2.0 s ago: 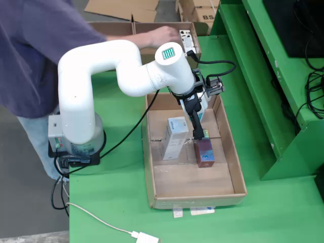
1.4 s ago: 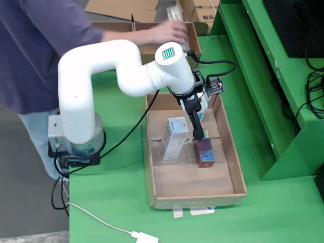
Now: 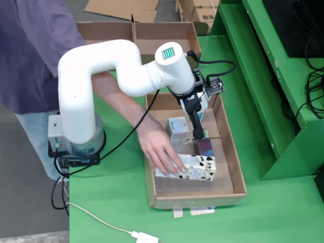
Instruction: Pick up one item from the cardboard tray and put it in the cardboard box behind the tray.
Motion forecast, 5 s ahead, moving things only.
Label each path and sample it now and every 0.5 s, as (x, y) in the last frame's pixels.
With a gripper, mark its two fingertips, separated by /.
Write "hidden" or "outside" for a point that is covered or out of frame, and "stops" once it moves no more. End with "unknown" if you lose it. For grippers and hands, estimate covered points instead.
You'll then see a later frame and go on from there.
cow-patterned carton: (185, 168) (186, 170) (186, 173) (187, 176) stops
black two-finger gripper: (199, 138)/(193, 108) (199, 138)/(193, 108) (199, 138)/(193, 108) (199, 138)/(193, 108) (199, 138)/(193, 108) (199, 138)/(193, 108) (199, 138)/(193, 108) (199, 138)/(193, 108) (196, 135)/(191, 105) (194, 132)/(189, 102) (192, 134)/(187, 105)

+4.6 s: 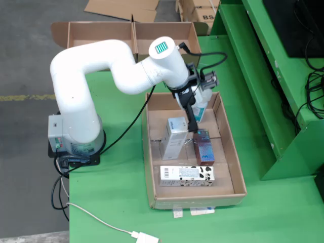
black two-finger gripper: (193, 131)/(188, 102) (191, 135)/(186, 105) (189, 140)/(185, 109) (187, 144)/(183, 112) (180, 144)/(177, 113) (176, 144)/(173, 113) (178, 144)/(176, 113) (181, 144)/(178, 113) (183, 145)/(179, 113) stops

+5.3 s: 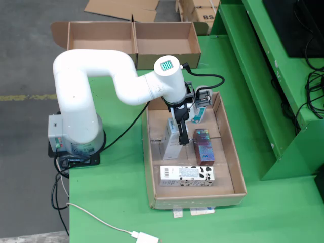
tall white carton: (174, 138) (173, 137) (173, 137) (172, 136) (171, 133) (174, 126) (177, 120) (176, 118) (187, 106) (199, 94) (216, 63)
black two-finger gripper: (184, 144)/(181, 114) (184, 140)/(181, 119) (183, 139)/(181, 120) (183, 138)/(181, 119) (182, 135)/(180, 117) (184, 128)/(181, 110) (187, 120)/(184, 102) (188, 118)/(185, 99) (198, 103)/(194, 85) (208, 88)/(204, 71) (218, 57)/(213, 46)

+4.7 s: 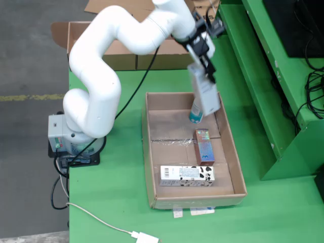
tall white carton: (204, 89) (225, 46) (245, 3) hidden hidden hidden hidden hidden hidden hidden hidden
black two-finger gripper: (213, 82)/(208, 66) (222, 41)/(217, 33) (232, 0)/(226, 0) outside outside outside outside outside outside outside outside

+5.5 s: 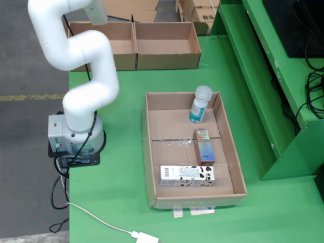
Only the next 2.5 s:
tall white carton: (95, 6) (96, 5) (100, 16) (106, 18) (112, 19) (115, 19)
black two-finger gripper: outside outside (107, 3)/(87, 4) (112, 4)/(92, 4) (118, 4)/(98, 4) (121, 5)/(102, 5)

